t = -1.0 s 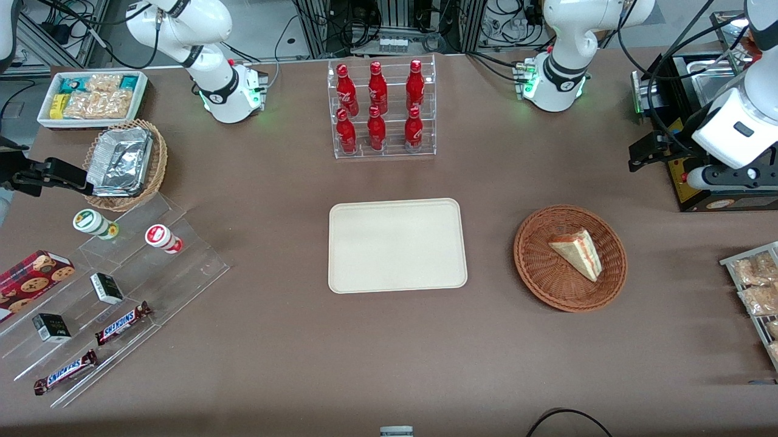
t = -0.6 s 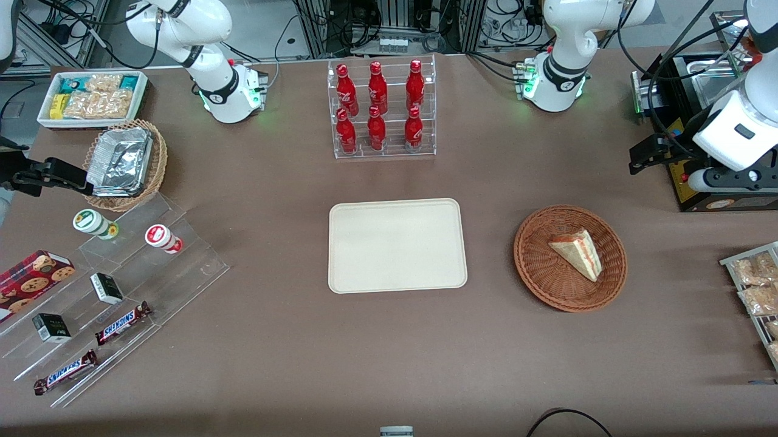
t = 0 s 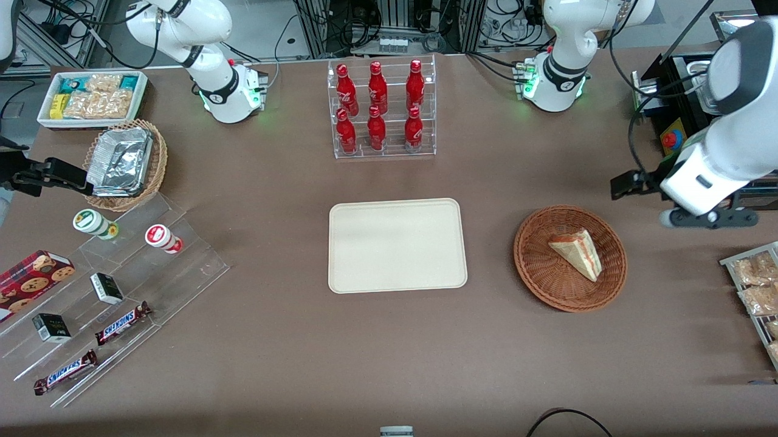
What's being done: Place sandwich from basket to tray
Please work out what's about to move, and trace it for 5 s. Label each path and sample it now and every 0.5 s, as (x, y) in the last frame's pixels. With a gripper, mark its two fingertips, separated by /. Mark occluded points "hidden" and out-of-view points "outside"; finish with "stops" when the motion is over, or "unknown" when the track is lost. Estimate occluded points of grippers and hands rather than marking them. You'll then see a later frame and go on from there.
triangular sandwich: (579, 252) (579, 252) (579, 252) (579, 252) (579, 252) (579, 252) (579, 252) (582, 248) (545, 251) (478, 256) (421, 252)
gripper: (616, 195)/(662, 195) (598, 226)/(637, 224) (584, 239)/(619, 233) (585, 248)/(610, 229) (579, 252)/(598, 228) (571, 257)/(589, 234) (570, 252)/(579, 240) (580, 240)/(585, 235) (544, 237)/(551, 236) (474, 242)/(480, 241) (415, 238)/(422, 237)

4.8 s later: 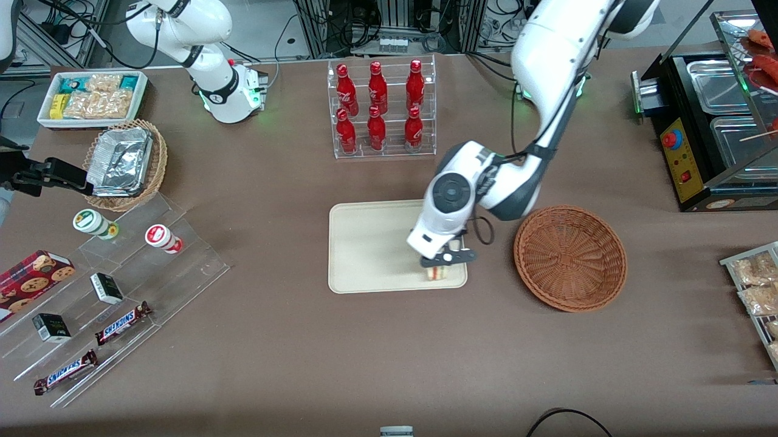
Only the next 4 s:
triangular sandwich: (435, 255) (398, 248) stops
gripper: (434, 241)/(440, 240) (393, 235)/(399, 233) (394, 235)/(400, 233) (392, 240)/(410, 235) (385, 235)/(419, 224) (406, 230)/(443, 218) (474, 250)/(513, 241) (555, 241)/(598, 236) (626, 190)/(673, 191)

